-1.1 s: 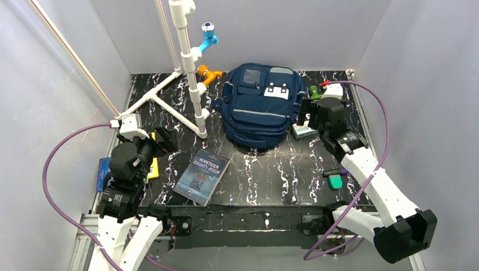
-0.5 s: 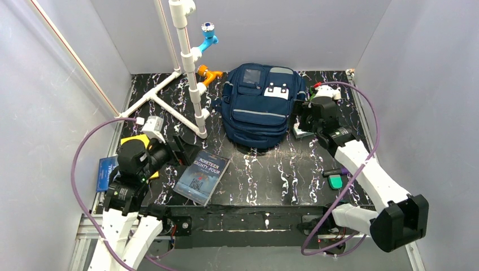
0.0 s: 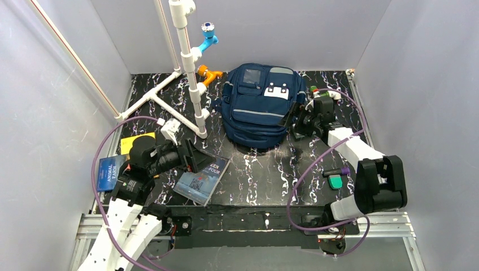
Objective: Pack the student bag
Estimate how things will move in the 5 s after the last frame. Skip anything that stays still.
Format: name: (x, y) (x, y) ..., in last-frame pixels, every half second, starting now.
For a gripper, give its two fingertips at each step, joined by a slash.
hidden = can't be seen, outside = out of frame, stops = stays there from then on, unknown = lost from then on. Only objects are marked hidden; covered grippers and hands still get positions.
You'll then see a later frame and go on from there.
navy blue backpack: (262, 106) (262, 106) (261, 106) (263, 106) (264, 115) (265, 118) (263, 117) (263, 117) (265, 118) (263, 119) (261, 116)
left gripper: (215, 158)/(196, 172) (226, 166)/(213, 181) (228, 166)/(214, 178) (248, 165)/(236, 177) (273, 143)/(259, 168) (285, 137)/(268, 155) (264, 137)/(256, 147) (263, 138)/(255, 145) (266, 141)/(257, 144) (259, 141)/(251, 143) (255, 138)/(248, 139)
right gripper: (282, 124)/(293, 135) (273, 129)/(285, 142) (274, 134)/(281, 140) (283, 131)/(288, 135) (288, 135)/(294, 140) (290, 136)/(296, 141) (279, 121)/(293, 128) (289, 118)/(303, 127) (299, 120)/(311, 130) (299, 111)/(306, 119) (297, 107)/(303, 114)

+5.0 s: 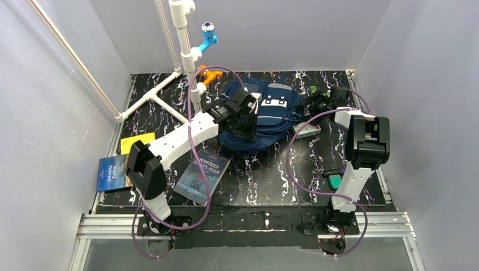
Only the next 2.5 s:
navy blue backpack: (261, 116) (265, 117) (269, 116) (273, 114) (277, 111) (279, 109)
small white box: (307, 130) (308, 143) (309, 151) stops
left gripper: (255, 138)/(248, 139) (259, 142)/(251, 143) (262, 143)/(254, 145) stops
right gripper: (296, 107)/(303, 113) (305, 122)/(315, 134) (310, 130)/(320, 144) (308, 129)/(317, 139) (306, 127)/(314, 134) (305, 127)/(312, 131)

